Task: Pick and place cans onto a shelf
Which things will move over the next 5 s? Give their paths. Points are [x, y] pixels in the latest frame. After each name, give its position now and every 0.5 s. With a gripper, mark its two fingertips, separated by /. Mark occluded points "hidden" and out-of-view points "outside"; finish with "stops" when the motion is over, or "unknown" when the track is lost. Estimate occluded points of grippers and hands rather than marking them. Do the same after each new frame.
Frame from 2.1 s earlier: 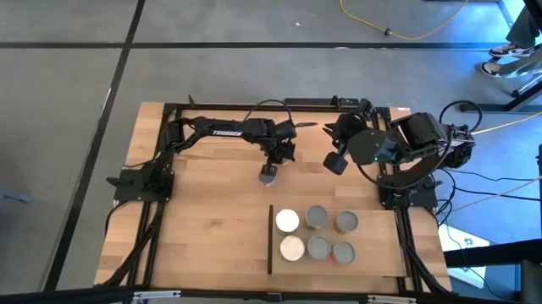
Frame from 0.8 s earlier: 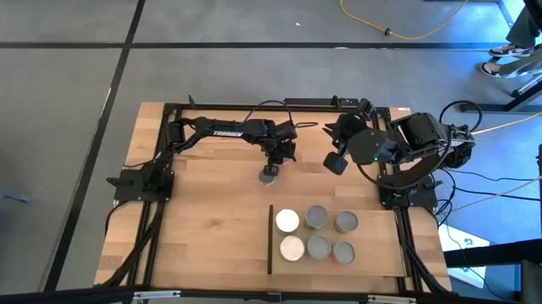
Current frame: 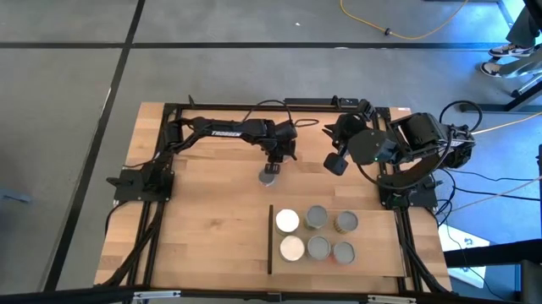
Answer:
robot's left gripper: [283, 156]/[282, 160] [278, 148]/[278, 152] [258, 122]/[258, 126] [228, 114]/[229, 119] [218, 115]/[219, 119] stops
robot's right gripper: [323, 130]/[325, 127] [323, 125]/[325, 122] [315, 118]/[316, 115] [291, 134]/[291, 131] [284, 150]/[284, 148] [288, 151]/[289, 148] [286, 149]/[288, 146] [289, 148]/[291, 145] [294, 152]/[296, 149] [273, 145]/[275, 142] [277, 149]/[279, 146]

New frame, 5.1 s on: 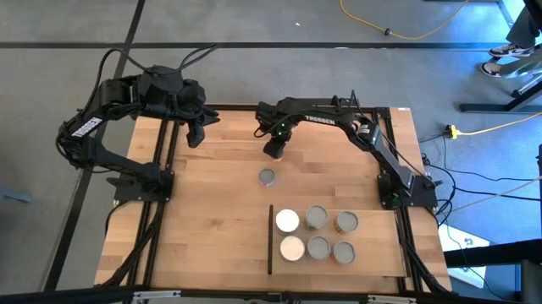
can with orange label: [276, 154] [276, 154] [275, 154] [277, 152] [283, 149] [289, 145] [315, 173] [349, 210] hidden hidden hidden
robot's left gripper: [218, 115]/[219, 119] [218, 115]/[219, 119] [218, 115]/[220, 119] [219, 118]/[220, 122] [220, 122]/[220, 126] [218, 123]/[219, 128] [233, 147]/[231, 152] [239, 149]/[238, 153] [241, 141]/[240, 145] [241, 130]/[241, 135] [242, 128]/[241, 133]
robot's right gripper: [278, 148]/[279, 145] [277, 147]/[279, 144] [276, 149]/[277, 146] [277, 147]/[277, 147] [277, 139]/[277, 139] [294, 139]/[294, 139] [316, 157]/[316, 157] [355, 201]/[355, 201] [383, 234]/[383, 234] [382, 244]/[382, 244] [383, 246]/[384, 245]

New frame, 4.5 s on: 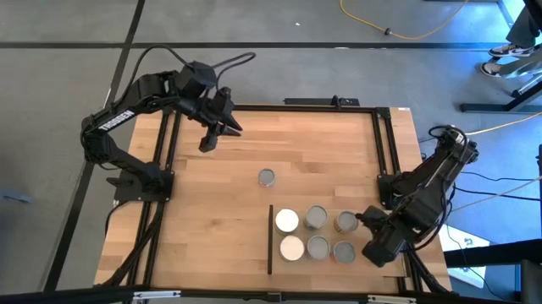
robot's left gripper: [241, 130]/[241, 135] [242, 128]/[241, 133] [242, 128]/[241, 133] [242, 128]/[241, 133] [242, 128]/[241, 133] [242, 129]/[241, 133] [242, 129]/[241, 133] [239, 132]/[238, 136] [249, 156]/[247, 159] [255, 179]/[252, 181] [260, 180]/[257, 182]
robot's right gripper: [382, 244]/[382, 244] [383, 246]/[384, 245] [382, 246]/[383, 246] [379, 247]/[379, 246] [376, 246]/[376, 245] [376, 246]/[377, 245] [376, 245]/[378, 243] [366, 225]/[368, 223] [351, 192]/[353, 190] [351, 188]/[353, 186] [350, 185]/[352, 183]

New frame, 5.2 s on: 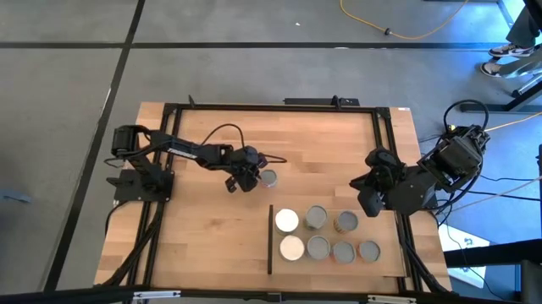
can with pink label: [268, 178] [268, 178] [269, 178] [270, 177] [280, 155] [290, 132] [306, 129] [329, 155] [320, 165] stops
robot's left gripper: [261, 179]/[259, 181] [262, 180]/[259, 182] [263, 181]/[260, 183] [264, 181]/[261, 182] [264, 178]/[264, 178] [273, 145]/[273, 145] [306, 128]/[306, 128] [324, 161]/[324, 161] [317, 174]/[317, 175] [320, 166]/[319, 169] [317, 150]/[316, 154]
robot's right gripper: [350, 185]/[352, 183] [350, 185]/[352, 183] [350, 185]/[352, 183] [350, 185]/[352, 183] [350, 185]/[352, 183] [350, 185]/[352, 183] [349, 181]/[350, 178] [351, 179]/[352, 176] [351, 178]/[352, 176] [351, 178]/[352, 176] [349, 163]/[351, 161]

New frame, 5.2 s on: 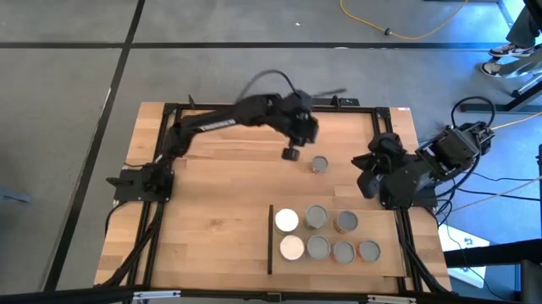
robot's left gripper: [313, 140]/[312, 143] [295, 117]/[294, 121] [290, 108]/[289, 111] [289, 106]/[289, 110] [289, 107]/[289, 110] [289, 107]/[289, 110] [289, 107]/[289, 110] [288, 106]/[288, 108] [280, 112]/[280, 115] [273, 127]/[272, 128] [270, 130]/[269, 131]
robot's right gripper: [352, 162]/[353, 160] [354, 156]/[357, 155] [340, 160]/[342, 159] [331, 157]/[333, 156] [325, 156]/[329, 154] [321, 157]/[324, 155] [322, 160]/[325, 158] [324, 160]/[324, 159] [328, 152]/[328, 152] [335, 161]/[335, 161] [347, 177]/[347, 177]

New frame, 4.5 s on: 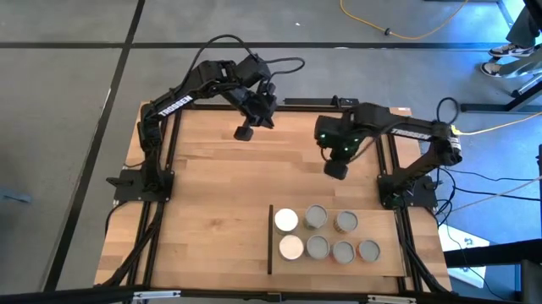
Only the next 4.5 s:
robot's right gripper: [335, 161]/[335, 161] [347, 177]/[347, 177] [377, 210]/[377, 209] [384, 215]/[384, 215] [375, 215]/[375, 214] stops

